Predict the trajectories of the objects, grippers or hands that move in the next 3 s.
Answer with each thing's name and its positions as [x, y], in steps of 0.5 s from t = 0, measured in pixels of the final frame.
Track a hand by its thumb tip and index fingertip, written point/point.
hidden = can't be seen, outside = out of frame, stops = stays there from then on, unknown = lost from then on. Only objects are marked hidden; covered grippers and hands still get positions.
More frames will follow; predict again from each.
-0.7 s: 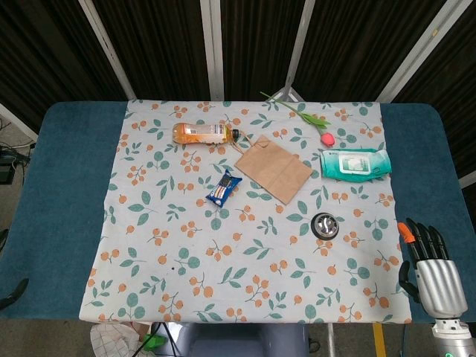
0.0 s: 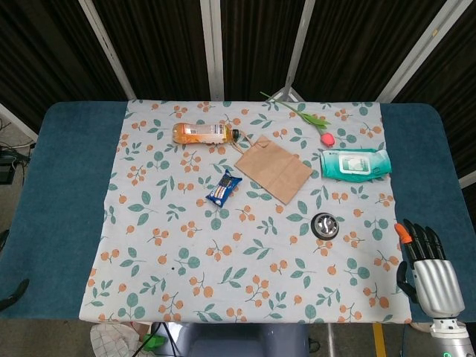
right robot hand: [405, 263]/[397, 225] [370, 254]/[359, 219] [326, 230]/[315, 199] [315, 221]/[306, 194] [306, 223]/[295, 198] [318, 218]/[307, 188] [362, 228]/[353, 191]

